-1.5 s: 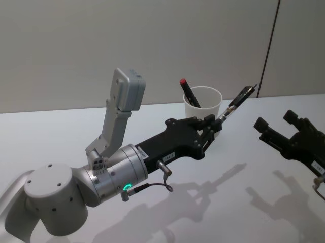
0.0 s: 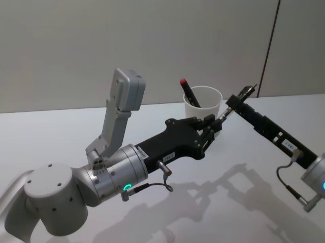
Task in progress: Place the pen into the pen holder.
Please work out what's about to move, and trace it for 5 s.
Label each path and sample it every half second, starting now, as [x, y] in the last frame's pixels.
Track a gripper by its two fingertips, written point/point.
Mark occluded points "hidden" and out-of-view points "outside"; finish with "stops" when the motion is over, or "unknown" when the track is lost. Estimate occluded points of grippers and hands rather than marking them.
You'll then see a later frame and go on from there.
black pen: [230, 110] [230, 110] [230, 110] [229, 110] [228, 110] [227, 110] [227, 110] [230, 109] [236, 100] [243, 86] [243, 74]
robot's left gripper: [215, 121]/[219, 124] [215, 121]/[219, 124] [215, 121]/[219, 124] [215, 121]/[219, 124] [215, 121]/[219, 124] [214, 119]/[221, 125] [209, 115]/[230, 129] [204, 112]/[234, 133] stops
robot's right gripper: [231, 98]/[245, 106] [221, 100]/[234, 108] [216, 100]/[229, 108] [217, 101]/[224, 106] [221, 104]/[223, 105] [221, 104]/[223, 105] [221, 104]/[223, 105] [222, 103]/[224, 104] [233, 98]/[236, 99] [242, 84]/[246, 83] [235, 67]/[239, 65]

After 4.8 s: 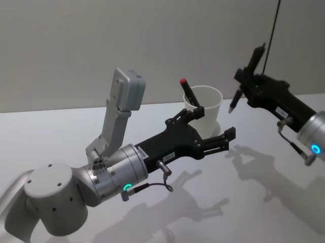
black pen: [247, 78] [237, 68] [226, 66] [215, 64] [208, 75] [202, 88] [197, 101] [194, 107] stops
robot's left gripper: [204, 112]/[234, 133] [204, 112]/[234, 133] [204, 112]/[234, 133] [204, 112]/[234, 133] [204, 112]/[234, 133] [204, 112]/[234, 133] [204, 112]/[234, 133] [204, 112]/[234, 133] [204, 112]/[233, 133] [183, 105]/[213, 124] [156, 94]/[187, 112]
robot's right gripper: [239, 72]/[243, 71] [229, 63]/[233, 61] [220, 58]/[225, 56] [208, 58]/[213, 56] [200, 70]/[204, 68] [192, 77]/[205, 70] [189, 80]/[215, 66] [209, 79]/[237, 68] [223, 84]/[252, 73] [231, 94]/[262, 84] [245, 107]/[278, 97]

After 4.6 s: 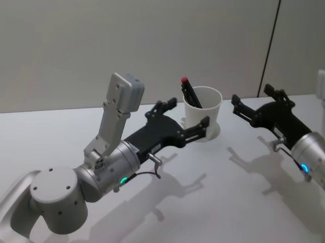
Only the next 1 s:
robot's left gripper: [177, 102]/[207, 121] [149, 92]/[181, 109] [135, 85]/[168, 102]
robot's right gripper: [234, 97]/[266, 87] [247, 109]/[281, 99] [250, 112]/[285, 101]

